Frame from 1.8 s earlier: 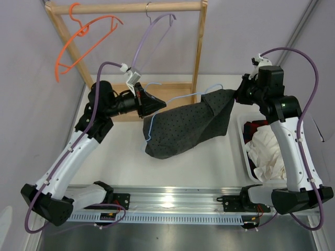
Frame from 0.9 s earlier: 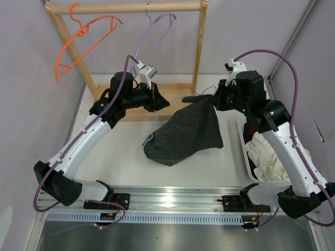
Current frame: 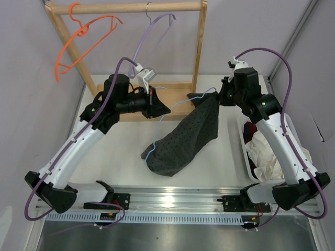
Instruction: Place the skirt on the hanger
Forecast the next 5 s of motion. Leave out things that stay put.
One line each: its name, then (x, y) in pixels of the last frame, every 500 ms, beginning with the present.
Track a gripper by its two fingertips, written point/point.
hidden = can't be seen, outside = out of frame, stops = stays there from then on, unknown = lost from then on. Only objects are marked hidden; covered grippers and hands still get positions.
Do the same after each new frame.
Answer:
dark dotted skirt: (183, 136) (187, 139) (186, 140) (180, 138) (179, 139) (174, 137) (167, 130) (164, 112) (172, 90) (174, 81) (174, 81)
light blue wire hanger: (176, 115) (177, 119) (178, 121) (172, 116) (168, 115) (165, 113) (158, 105) (158, 88) (167, 66) (172, 56) (172, 56)
robot's left gripper: (170, 110)/(170, 111) (172, 115)/(172, 115) (175, 116)/(176, 116) (172, 105)/(172, 106) (168, 105)/(169, 105) (163, 104)/(163, 104) (155, 99)/(155, 99) (153, 75)/(153, 75) (164, 56)/(165, 56) (170, 46)/(170, 46) (168, 47)/(168, 47)
robot's right gripper: (219, 97)/(219, 97) (213, 98)/(213, 98) (215, 97)/(216, 97) (213, 94)/(222, 95) (212, 99)/(217, 99) (209, 94)/(218, 95) (210, 97)/(223, 97) (211, 95)/(224, 96) (211, 93)/(223, 94) (183, 92)/(194, 90) (153, 86)/(164, 84)

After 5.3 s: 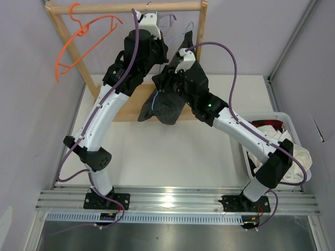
dark dotted skirt: (174, 83) (173, 83) (174, 84) (172, 85) (167, 82) (162, 79) (167, 73) (176, 64) (181, 65) stops
light blue wire hanger: (171, 56) (168, 57) (167, 58) (167, 61) (164, 58) (160, 56) (165, 49) (177, 39) (185, 39) (186, 44) (187, 45)
robot's left gripper: (166, 47)/(167, 47) (163, 50)/(164, 50) (160, 47)/(162, 47) (153, 37)/(157, 37) (139, 46)/(145, 46) (120, 45)/(126, 45) (119, 51)/(126, 51) (120, 55)/(126, 55) (122, 58)/(128, 58) (124, 62)/(131, 62) (120, 67)/(129, 68)
robot's right gripper: (153, 77)/(162, 76) (152, 76)/(153, 76) (153, 77)/(153, 77) (157, 78)/(157, 78) (158, 74)/(158, 74) (150, 69)/(150, 69) (155, 61)/(155, 61) (168, 44)/(168, 44) (177, 43)/(177, 43) (177, 51)/(177, 51) (174, 54)/(187, 57)

